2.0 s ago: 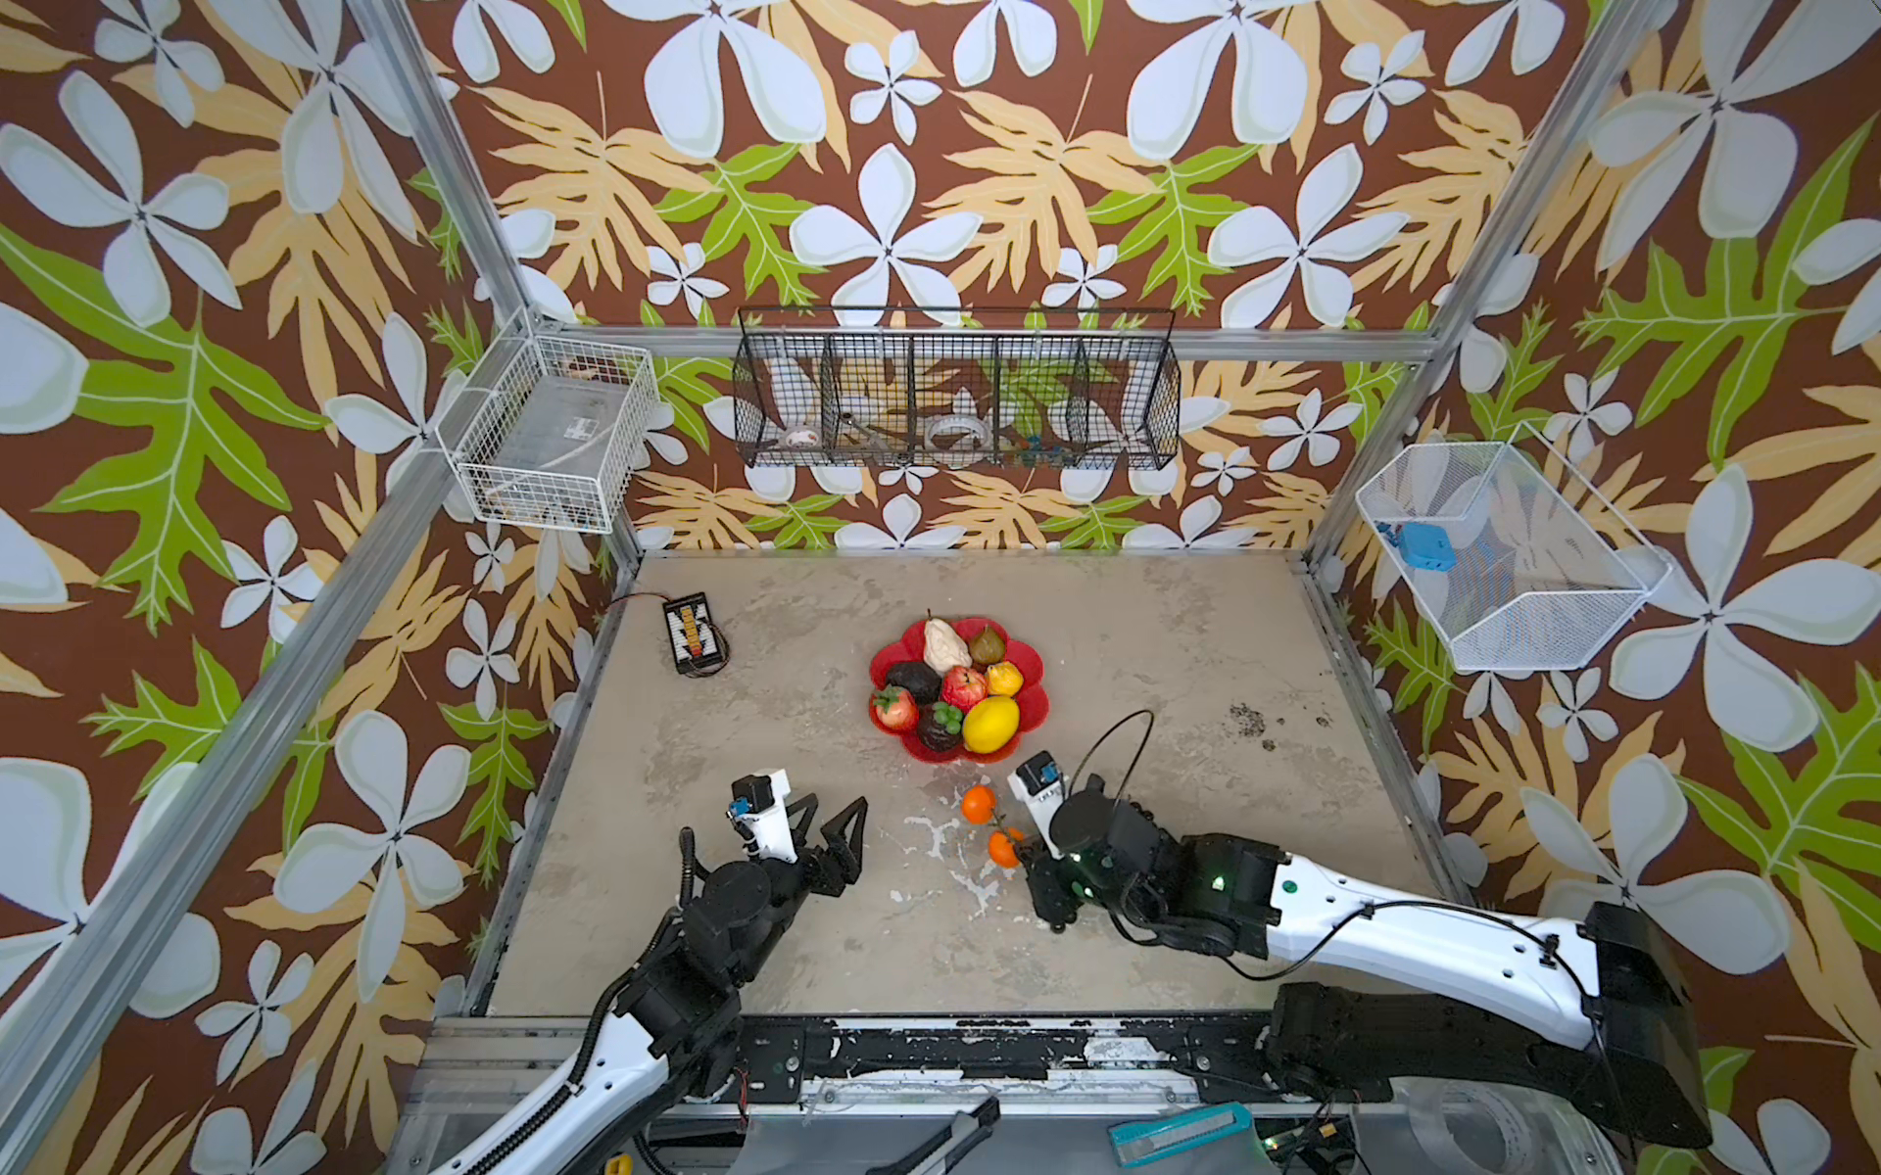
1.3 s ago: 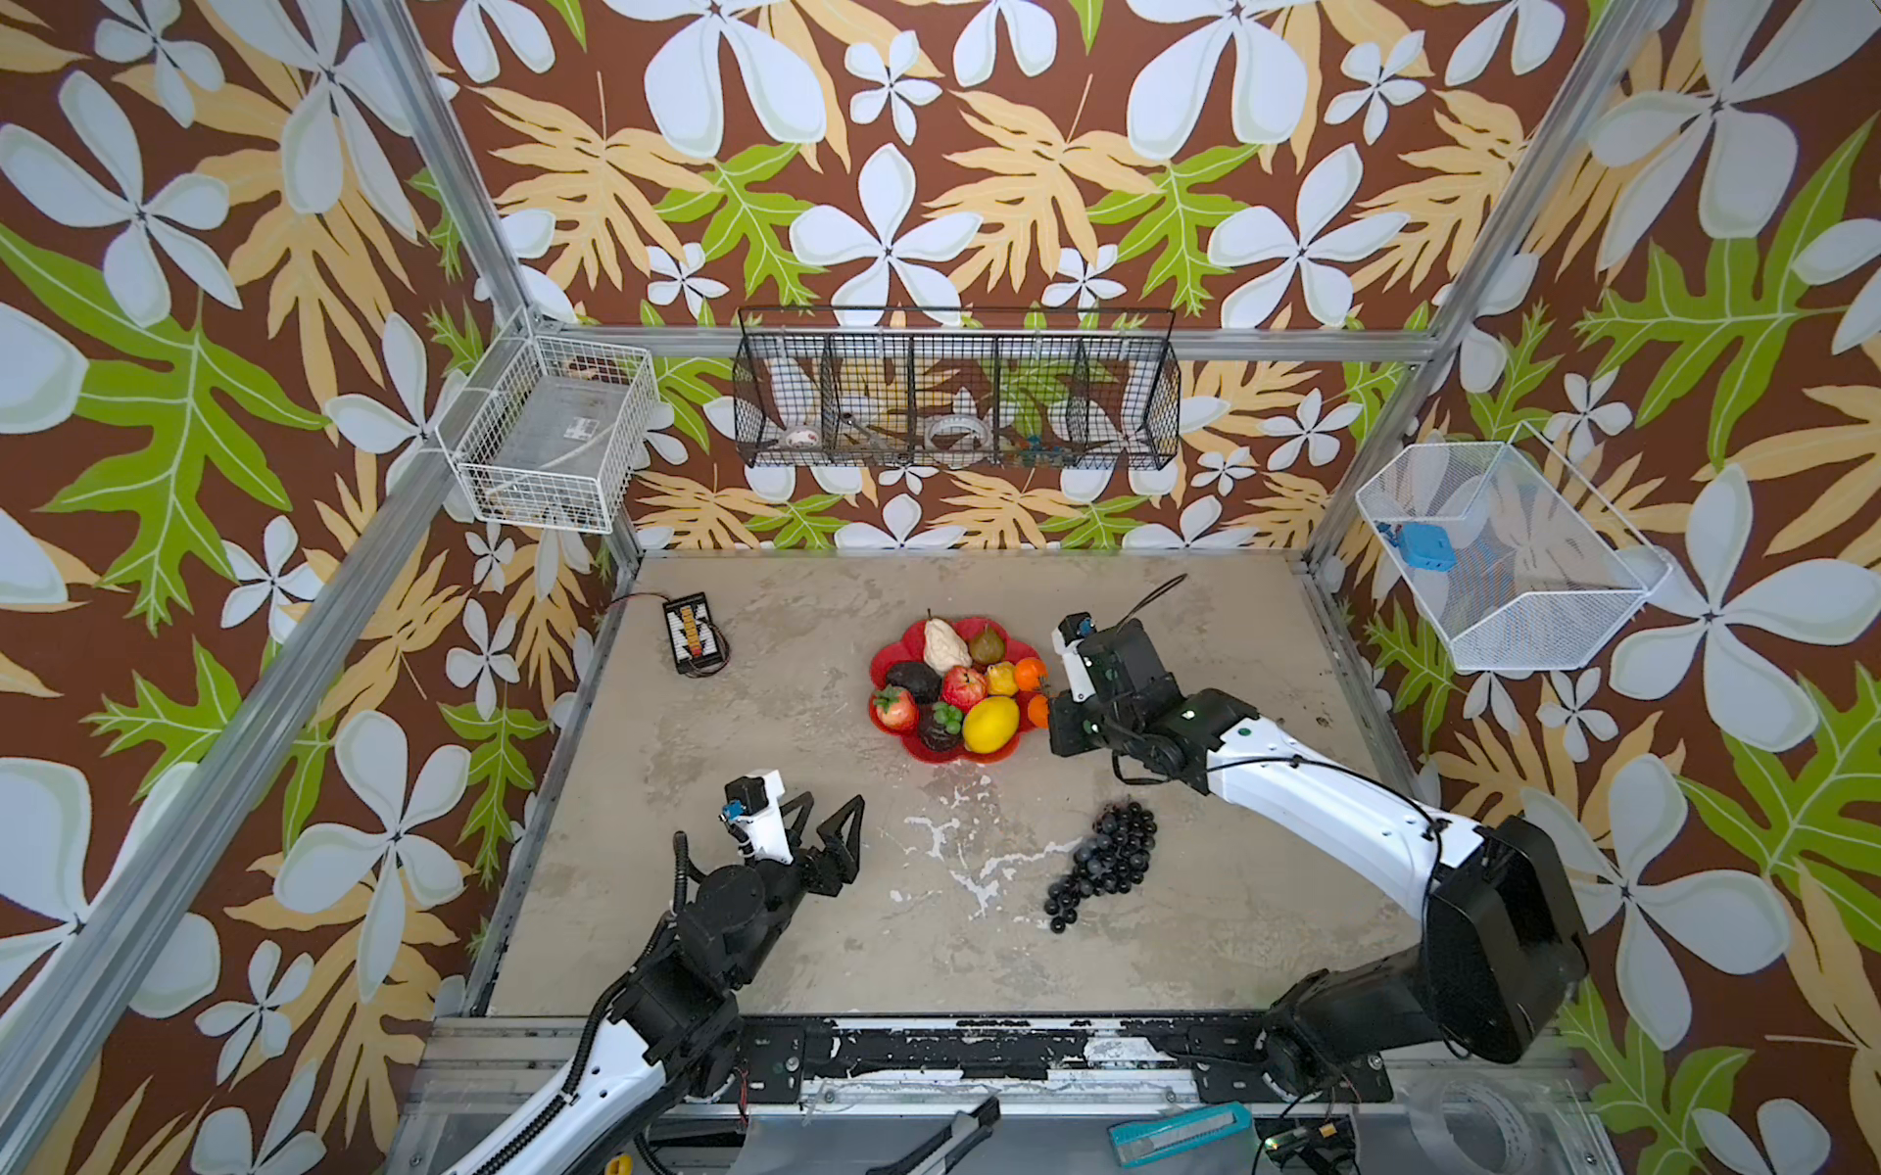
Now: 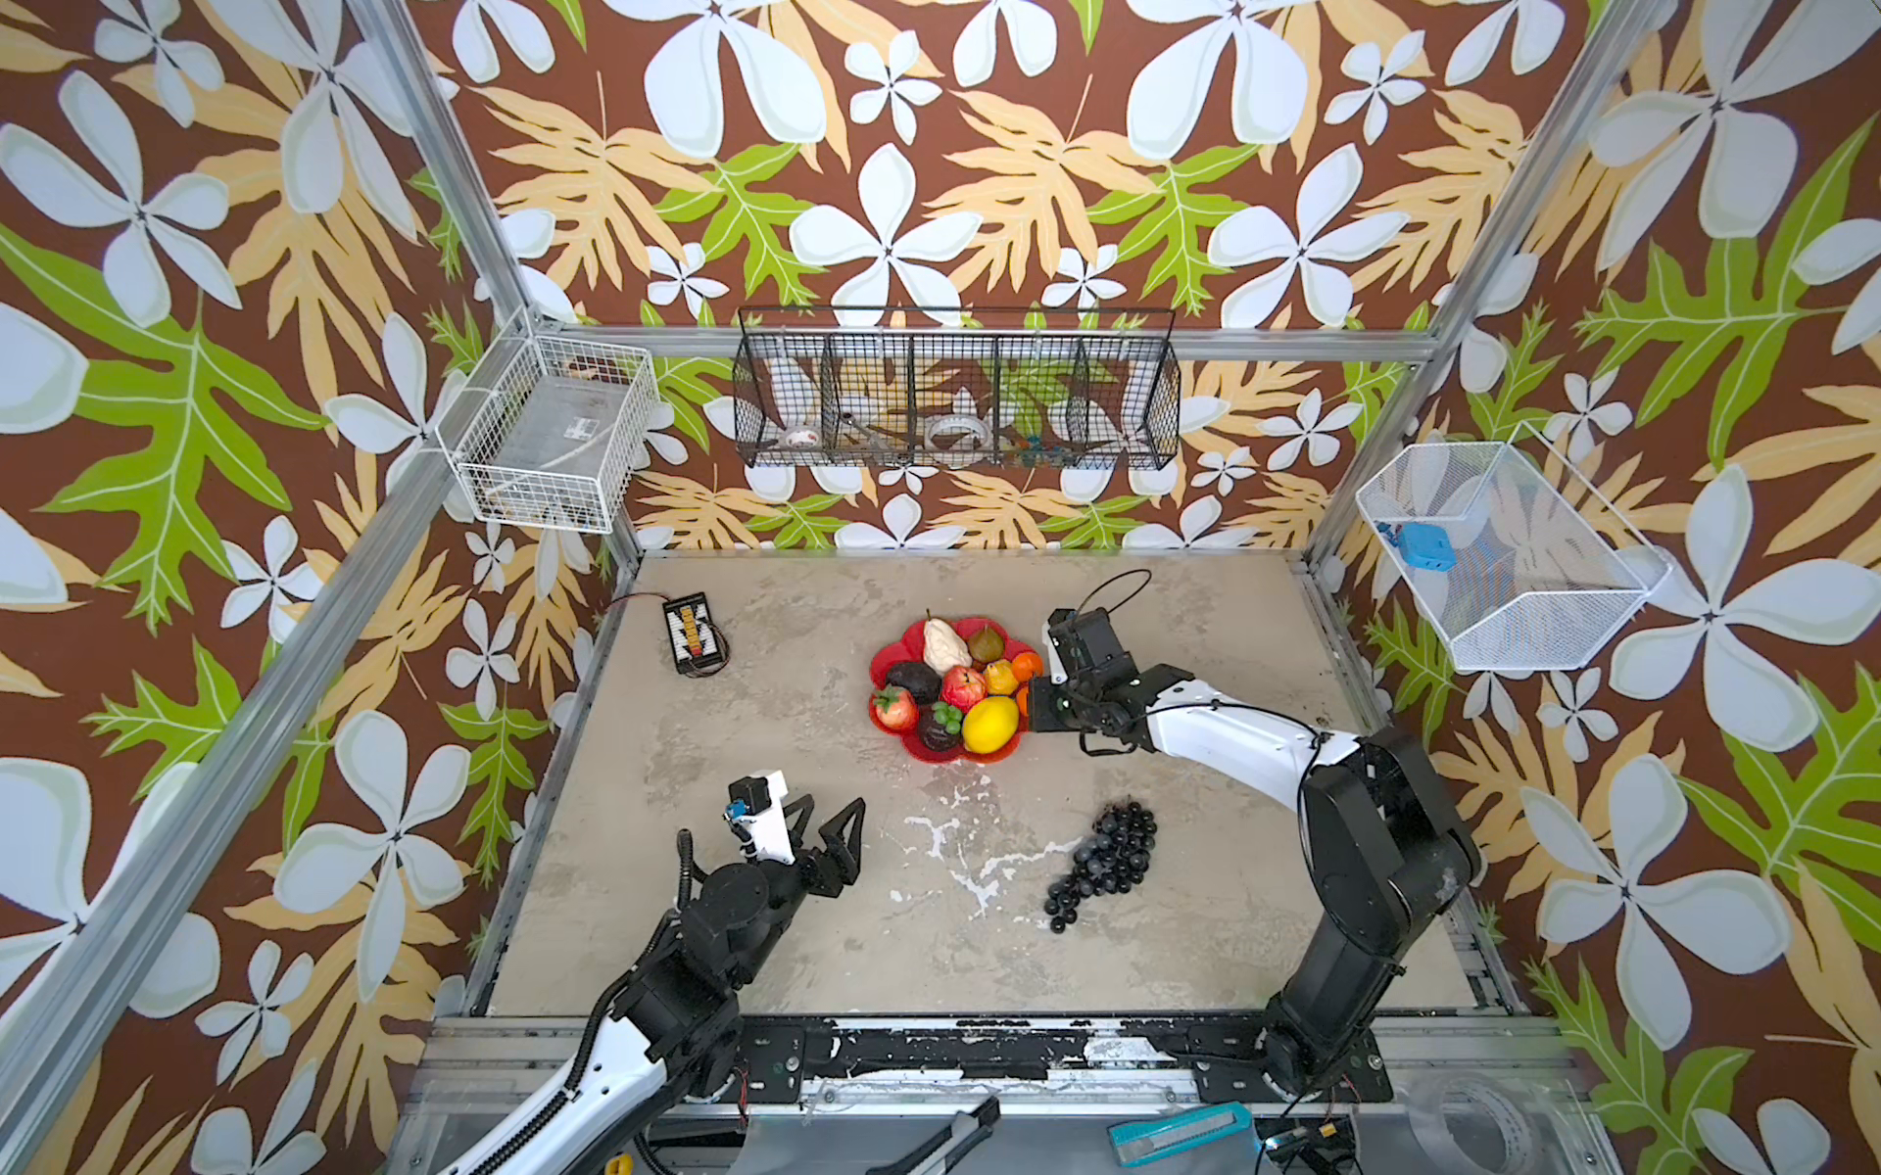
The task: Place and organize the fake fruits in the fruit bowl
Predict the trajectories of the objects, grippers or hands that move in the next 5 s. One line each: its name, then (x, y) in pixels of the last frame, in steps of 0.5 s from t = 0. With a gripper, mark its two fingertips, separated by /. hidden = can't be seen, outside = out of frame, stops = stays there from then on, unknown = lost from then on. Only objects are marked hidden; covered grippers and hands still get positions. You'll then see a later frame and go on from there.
bunch of dark grapes: (1102, 861) (1102, 861) (1102, 861) (1102, 861) (1102, 861) (1102, 861) (1102, 861) (1101, 850) (1097, 822) (1093, 795) (1076, 758)
robot's left gripper: (814, 799)/(862, 803) (813, 800)/(862, 804) (817, 804)/(867, 809) (850, 822)/(899, 830) (865, 824)/(912, 839) (850, 809)/(899, 823) stops
robot's right gripper: (1034, 704)/(1038, 704) (1025, 699)/(1046, 699) (1055, 716)/(1094, 713) (1114, 793)/(1156, 794) (1119, 807)/(1146, 804) (1110, 815)/(1140, 808) (1105, 804)/(1134, 795) (1113, 793)/(1124, 790) (1122, 785)/(1124, 785) (1107, 756)/(1109, 756) (1075, 707)/(1078, 707)

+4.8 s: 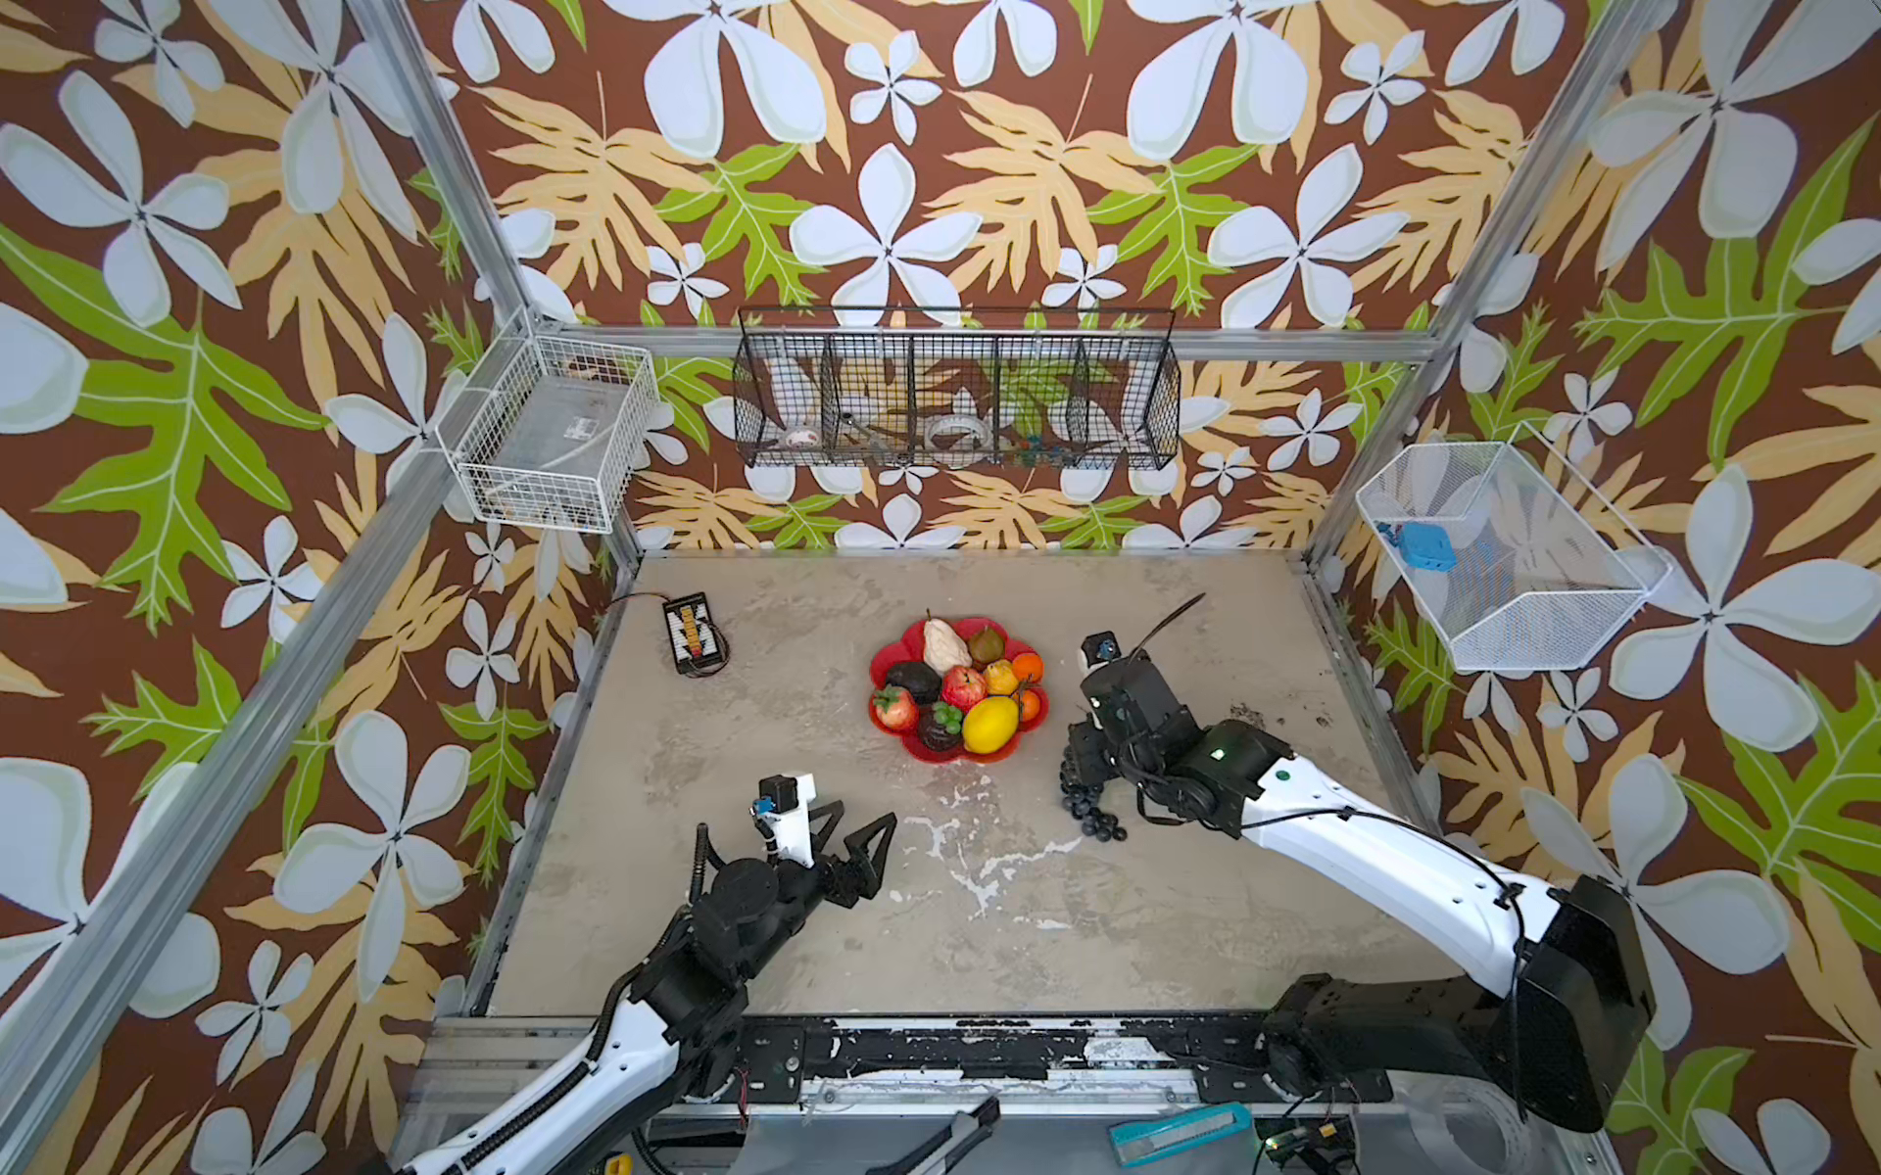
bunch of dark grapes: (1090, 778) (1055, 728) (1017, 704) (978, 699) (938, 693) (927, 687) (931, 683) stops
robot's right gripper: (1088, 726)/(1090, 725) (1056, 677)/(1059, 676) (1000, 629)/(1002, 628) (933, 628)/(935, 627) (911, 631)/(913, 630) (924, 622)/(926, 621) (936, 616)/(938, 615) (929, 608)/(931, 607) (898, 604)/(900, 604) (930, 610)/(932, 609) (948, 622)/(949, 621)

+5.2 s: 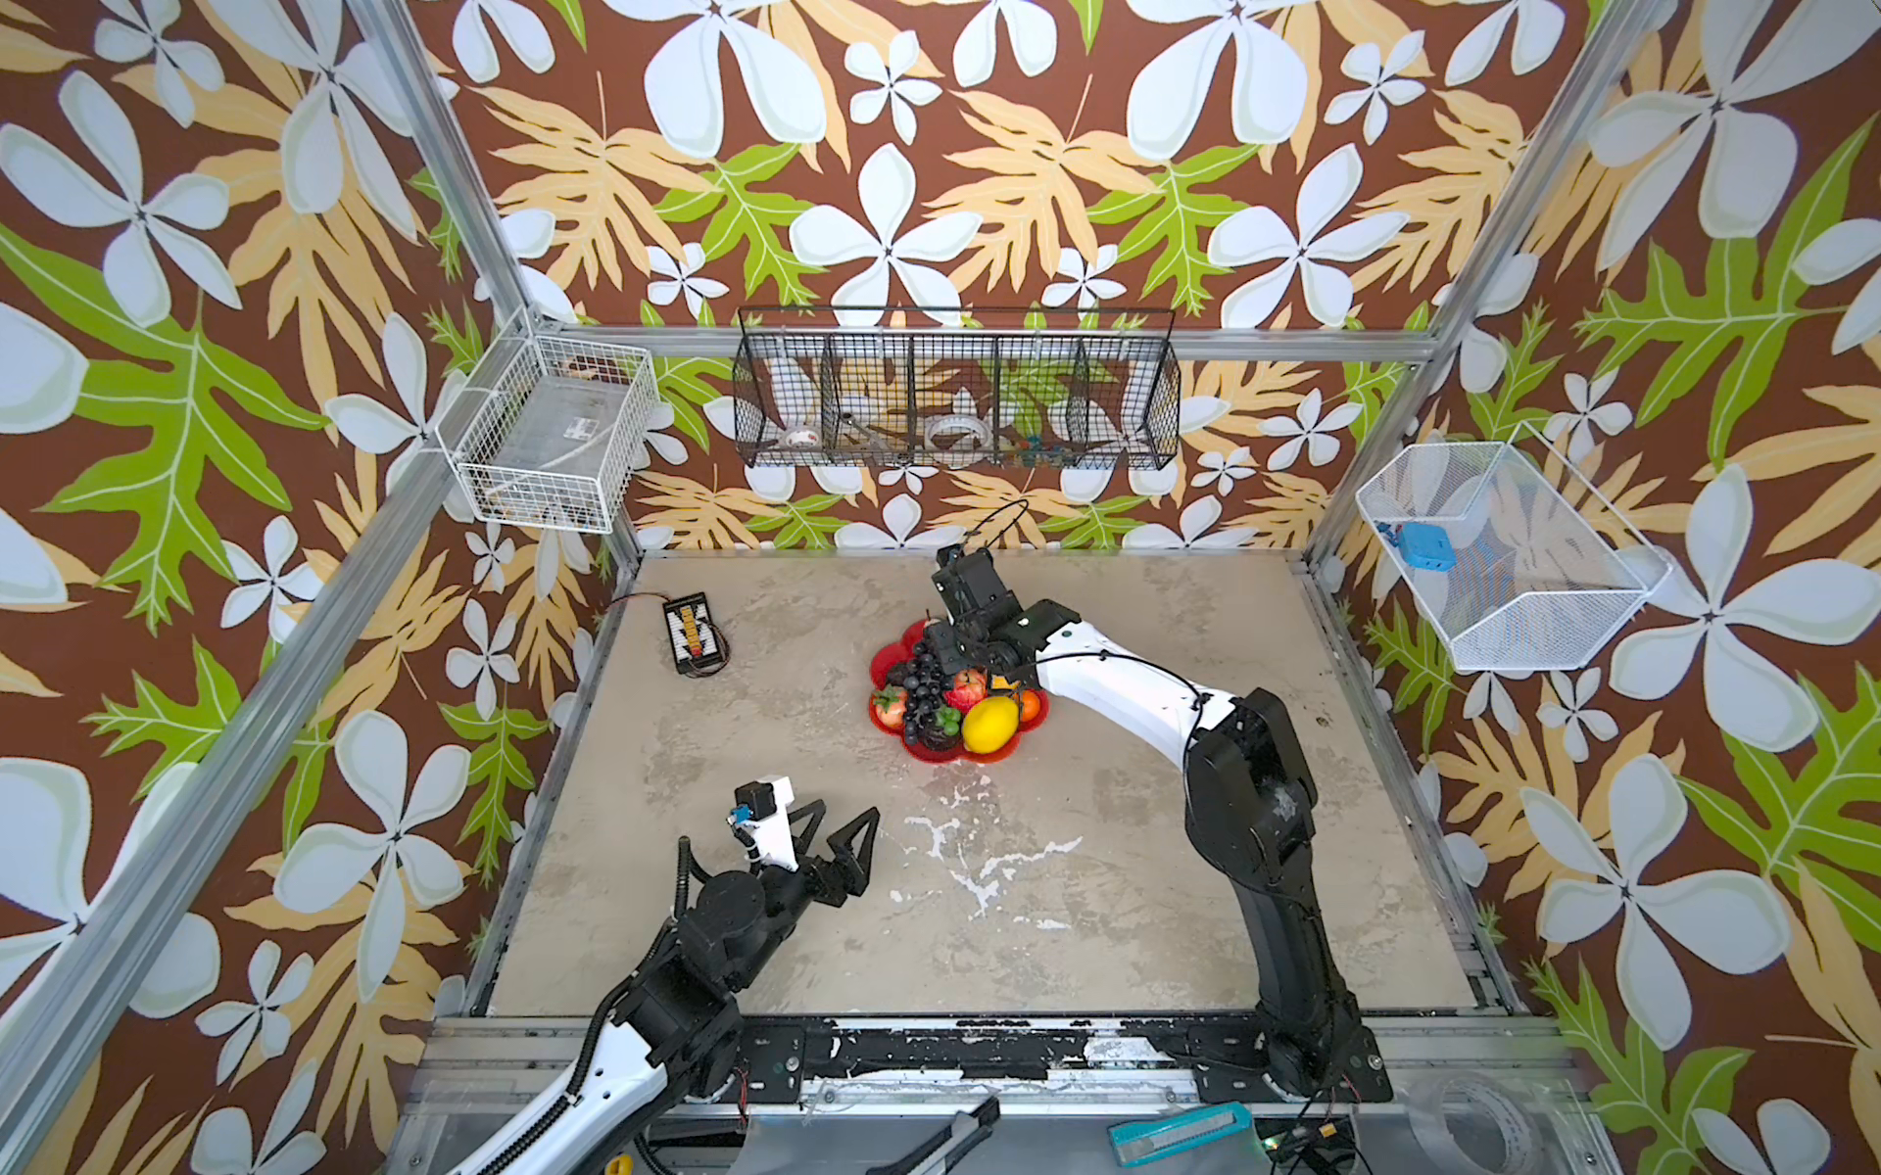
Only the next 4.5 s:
robot's left gripper: (825, 805)/(877, 813) (825, 805)/(877, 813) (826, 805)/(877, 813) (793, 791)/(855, 787) (721, 761)/(796, 735) (676, 754)/(757, 727) (685, 743)/(764, 728) (681, 727)/(756, 708) stops
robot's right gripper: (956, 631)/(958, 631) (955, 626)/(974, 621) (980, 635)/(1011, 627) (1096, 692)/(1161, 683) (1196, 704)/(1281, 721) (1240, 716)/(1321, 742) (1218, 720)/(1298, 734) stops

